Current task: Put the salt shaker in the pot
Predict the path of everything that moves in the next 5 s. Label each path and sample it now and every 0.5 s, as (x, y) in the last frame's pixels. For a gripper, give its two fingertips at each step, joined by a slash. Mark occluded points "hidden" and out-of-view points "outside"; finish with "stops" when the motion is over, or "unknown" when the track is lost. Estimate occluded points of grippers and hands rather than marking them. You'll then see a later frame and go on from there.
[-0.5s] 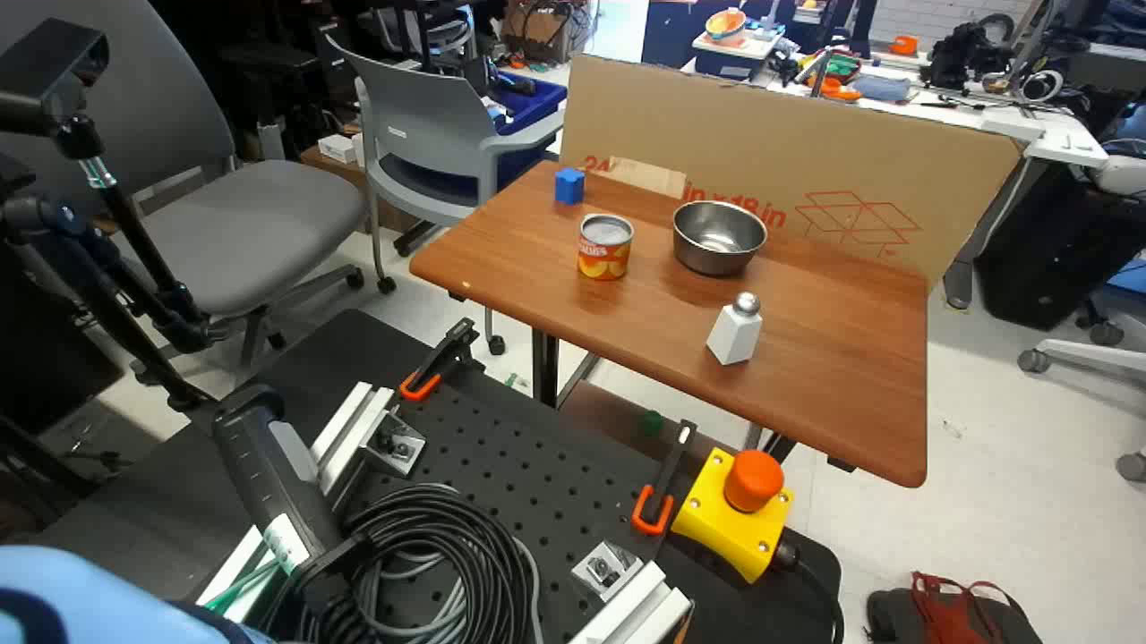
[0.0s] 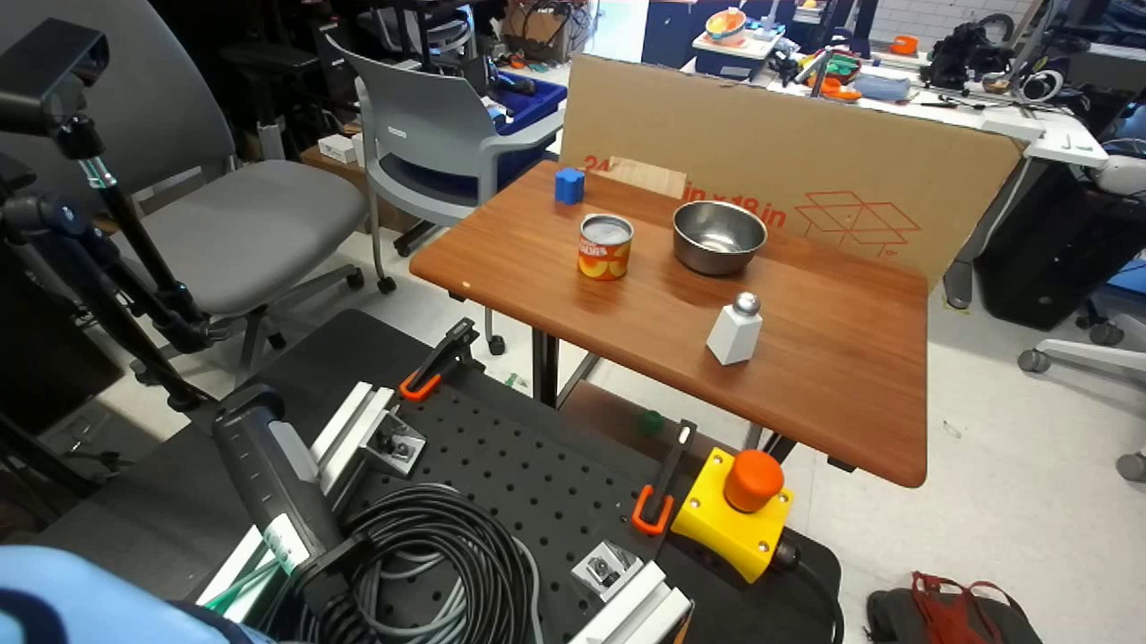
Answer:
white salt shaker with silver cap: (734, 331) (734, 331) (734, 331) (734, 331) (734, 331) (734, 331) (743, 338) (756, 321) (750, 276) (742, 228) (734, 181)
gripper: (1075, 22)/(872, 37) (990, 98)/(819, 78) (866, 219)/(749, 165) (802, 292)/(712, 235) (788, 312)/(710, 257) (778, 327)/(710, 275) (767, 336)/(734, 311) (771, 312)/(749, 298) (809, 216)/(785, 204) (793, 145)/(770, 134) (748, 170)/(729, 161)

